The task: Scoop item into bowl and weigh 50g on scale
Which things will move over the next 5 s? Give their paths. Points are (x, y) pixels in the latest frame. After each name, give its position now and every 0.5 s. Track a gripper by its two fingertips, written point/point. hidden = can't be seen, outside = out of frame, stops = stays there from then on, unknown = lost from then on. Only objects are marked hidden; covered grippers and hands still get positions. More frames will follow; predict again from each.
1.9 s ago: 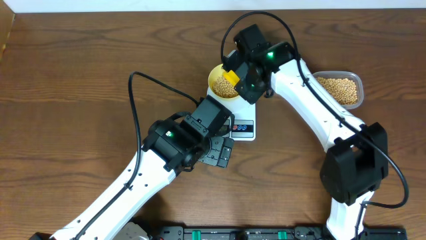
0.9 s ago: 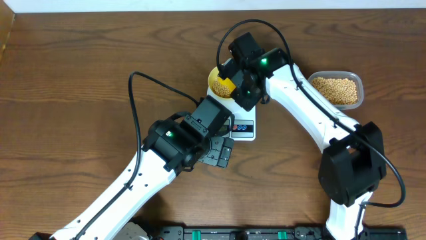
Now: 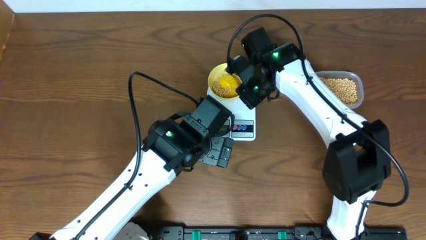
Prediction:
yellow plastic scoop: (232, 84) (229, 86) (229, 87) (232, 84) (233, 82) (235, 80) (232, 73) (250, 56) (284, 51) (309, 51) (315, 54)
robot's right gripper: (245, 98)/(245, 98) (243, 101)/(243, 101) (241, 101)/(241, 101) (247, 96)/(247, 96) (244, 97)/(244, 97) (250, 93)/(250, 93) (247, 85)/(247, 85) (263, 70)/(263, 70) (306, 65)/(306, 65) (323, 67)/(323, 67) (324, 56)/(324, 56)

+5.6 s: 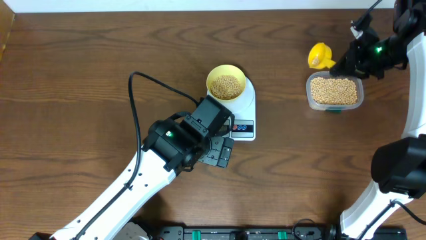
yellow plastic scoop: (323, 57) (333, 64) (344, 71) (352, 76) (351, 74) (348, 75) (348, 83) hidden hidden hidden hidden
robot's right gripper: (333, 73)/(333, 73) (350, 81)/(350, 81) (357, 85)/(357, 85) (360, 89)/(360, 89) (356, 85)/(356, 85) (355, 85)/(355, 85) (348, 94)/(348, 94) (349, 90)/(349, 90) (338, 97)/(338, 97) (332, 103)/(332, 103) (324, 103)/(337, 103)

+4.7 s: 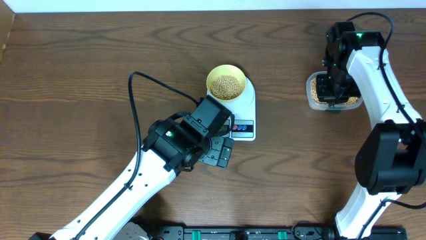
robot's right gripper: (330, 103)/(332, 103) (320, 104)/(342, 104) (312, 93)/(348, 94) (331, 73)/(372, 75) (353, 88)/(403, 89) (356, 123)/(404, 126) (339, 123)/(376, 129) (337, 119)/(370, 126) (340, 119)/(373, 127) (340, 125)/(373, 133) (329, 131)/(363, 136)

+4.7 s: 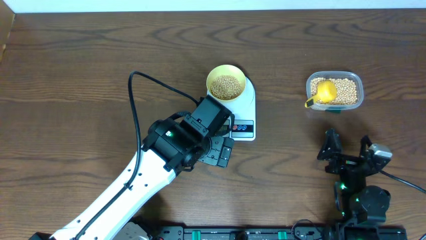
robot's left gripper: (190, 139)/(224, 150) (190, 139)/(224, 150) (191, 139)/(224, 150) (191, 139)/(224, 150) (191, 139)/(223, 150) (132, 120)/(173, 118) (84, 139)/(127, 129) (91, 141)/(130, 131) (102, 138)/(137, 128) (111, 136)/(144, 128) (120, 138)/(151, 131)

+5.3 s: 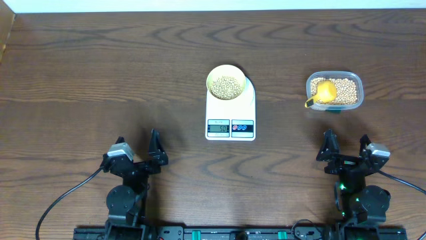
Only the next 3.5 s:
robot's left gripper: (123, 138)/(154, 132) (128, 136)/(162, 135) (122, 136)/(157, 135) stops

